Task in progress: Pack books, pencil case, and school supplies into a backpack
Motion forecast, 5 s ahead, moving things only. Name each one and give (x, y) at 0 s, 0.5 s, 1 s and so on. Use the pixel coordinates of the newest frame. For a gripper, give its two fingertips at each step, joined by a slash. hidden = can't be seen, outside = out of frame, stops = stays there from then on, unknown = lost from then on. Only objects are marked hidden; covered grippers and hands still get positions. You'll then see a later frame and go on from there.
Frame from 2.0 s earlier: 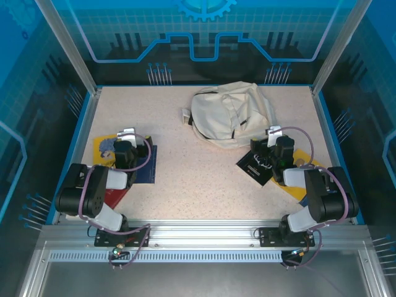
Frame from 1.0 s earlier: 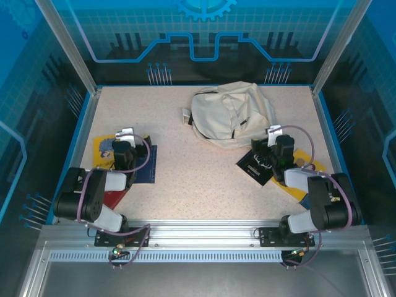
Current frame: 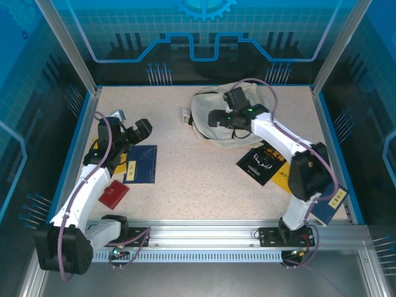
cream backpack: (232, 114) (220, 125) (208, 135) (205, 138) (204, 138) (204, 139) (204, 139) (204, 139) (204, 139) (203, 138) (202, 135)
robot's left gripper: (129, 131)/(147, 122) (135, 137)/(152, 128) (137, 138)/(154, 128) (167, 137)/(182, 131) (210, 155)/(219, 152) (219, 155)/(225, 153) (223, 154)/(226, 153) (225, 154)/(225, 154) (225, 149)/(225, 149) (219, 153)/(220, 153) (194, 162)/(195, 162)
robot's right gripper: (214, 118)/(233, 121) (187, 122)/(205, 124) (173, 162)/(190, 157) (211, 141)/(228, 144) (238, 147)/(248, 154) (239, 149)/(247, 155) (239, 149)/(247, 155) (238, 154)/(245, 159) (236, 152)/(243, 158) (237, 152)/(237, 153) (239, 148)/(239, 148)

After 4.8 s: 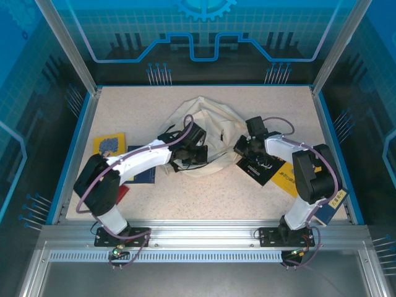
cream backpack: (203, 137) (202, 133) (202, 134) (202, 134) (207, 133) (210, 134) (212, 136) (211, 135) (209, 133) (207, 132) (206, 131)
robot's left gripper: (206, 158)/(206, 158) (185, 163)/(186, 163) (197, 159)/(197, 159) (197, 159)/(198, 159) (191, 157)/(191, 157) (193, 150)/(193, 150) (216, 155)/(217, 155) (217, 157)/(217, 157) (194, 154)/(195, 154) (192, 149)/(193, 149) (211, 152)/(211, 152)
robot's right gripper: (239, 151)/(239, 151) (236, 142)/(240, 145) (230, 155)/(239, 164) (219, 161)/(224, 167) (228, 160)/(229, 161) (238, 140)/(246, 148) (232, 148)/(241, 165) (232, 155)/(236, 166) (229, 150)/(230, 151) (235, 132)/(241, 139) (226, 140)/(236, 155)

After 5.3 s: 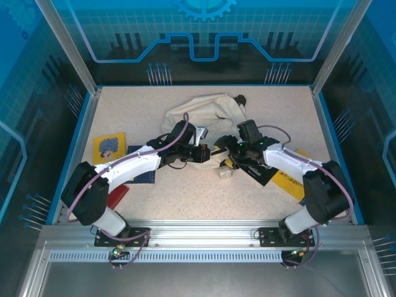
cream backpack: (205, 131) (206, 131) (211, 131) (213, 131) (209, 129) (203, 126) (199, 124) stops
black book with antler cover: (264, 162) (264, 162) (264, 162) (264, 162) (264, 162) (264, 162) (264, 162) (252, 167) (243, 173) stops
robot's left gripper: (212, 153)/(212, 153) (199, 154)/(199, 154) (189, 143)/(189, 143) (190, 140)/(191, 140) (183, 135)/(183, 135) (157, 124)/(168, 124) (162, 122)/(182, 118) (164, 130)/(183, 125) (178, 137)/(196, 133) (207, 164)/(226, 162) (222, 172)/(232, 172)
robot's right gripper: (217, 146)/(226, 160) (221, 153)/(223, 156) (226, 157)/(228, 158) (230, 157)/(231, 158) (225, 145)/(237, 155) (233, 143)/(248, 153) (239, 149)/(255, 158) (232, 157)/(246, 162) (226, 171)/(242, 174) (251, 167)/(267, 174) (250, 172)/(261, 177)

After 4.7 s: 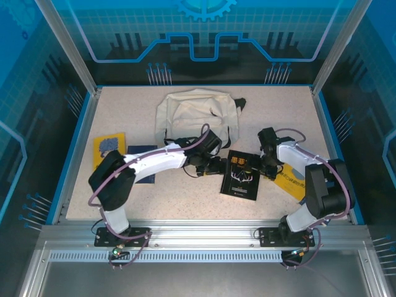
black book with antler cover: (241, 175) (241, 175) (240, 175) (241, 171) (240, 165) (229, 155) (218, 144) (208, 134) (202, 125) (196, 115) (191, 111)
robot's left gripper: (214, 171)/(230, 170) (227, 171)/(235, 171) (227, 172)/(232, 172) (227, 172)/(230, 172) (218, 151)/(234, 151) (193, 137)/(208, 131) (193, 137)/(204, 129) (199, 133)/(204, 128) (197, 126)/(198, 124) (187, 114)/(188, 111) (183, 109)/(183, 106)
robot's right gripper: (250, 171)/(265, 177) (250, 173)/(260, 177) (251, 172)/(259, 175) (252, 171)/(253, 171) (255, 160)/(255, 160) (241, 138)/(242, 138) (227, 134)/(227, 134) (223, 132)/(223, 132) (226, 127)/(236, 135) (221, 135)/(230, 148) (207, 119)/(209, 136)

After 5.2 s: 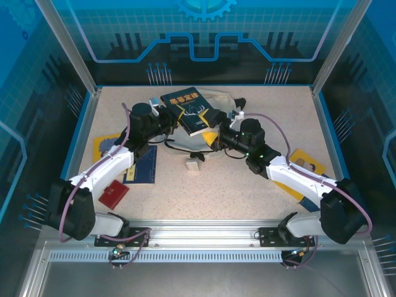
cream backpack: (198, 124) (198, 124) (198, 124) (198, 124) (198, 124) (198, 124) (198, 124) (203, 131) (209, 134) stops
black book with antler cover: (190, 111) (189, 113) (198, 117) (242, 127) (257, 142) (258, 148) (258, 150) (258, 148) (247, 148) (231, 140) (219, 132)
robot's left gripper: (183, 109)/(184, 107) (184, 111)/(184, 109) (182, 120)/(184, 109) (179, 125)/(195, 121) (204, 135)/(217, 143) (209, 144)/(217, 150) (212, 145)/(213, 145) (216, 129)/(217, 129) (224, 111)/(225, 112) (226, 105)/(227, 105) (227, 104)/(227, 104)
robot's right gripper: (203, 113)/(204, 130) (206, 113)/(205, 124) (209, 122)/(210, 125) (248, 130)/(250, 132) (267, 145)/(269, 147) (265, 149)/(267, 151) (265, 153)/(267, 155) (267, 152)/(268, 154) (258, 149)/(259, 151) (241, 145)/(242, 146) (230, 130)/(231, 132)

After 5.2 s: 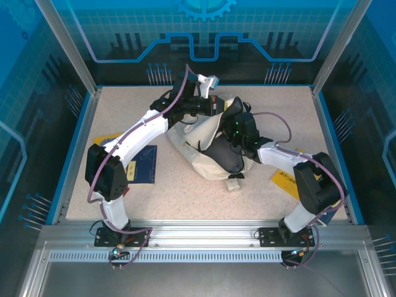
cream backpack: (211, 136) (210, 135) (210, 136) (207, 139) (201, 143) stops
yellow book with cartoon figure: (298, 174) (298, 174) (298, 174) (298, 174) (298, 174) (295, 173) (276, 170) (265, 168) stops
robot's left gripper: (227, 103)/(228, 103) (224, 101)/(225, 101) (219, 103)/(219, 103) (203, 118)/(203, 118) (185, 117)/(199, 120) (177, 117)/(195, 116) (185, 124)/(202, 122) (218, 138)/(233, 138) (252, 155)/(260, 156) (250, 161)/(259, 164) (249, 161)/(255, 163)
robot's right gripper: (224, 124)/(225, 126) (215, 122)/(221, 134) (222, 133)/(229, 143) (260, 142)/(275, 154) (277, 159)/(293, 171) (273, 164)/(289, 174) (245, 160)/(259, 167) (270, 161)/(284, 172) (272, 173)/(281, 183) (272, 174)/(280, 183) (271, 174)/(278, 180)

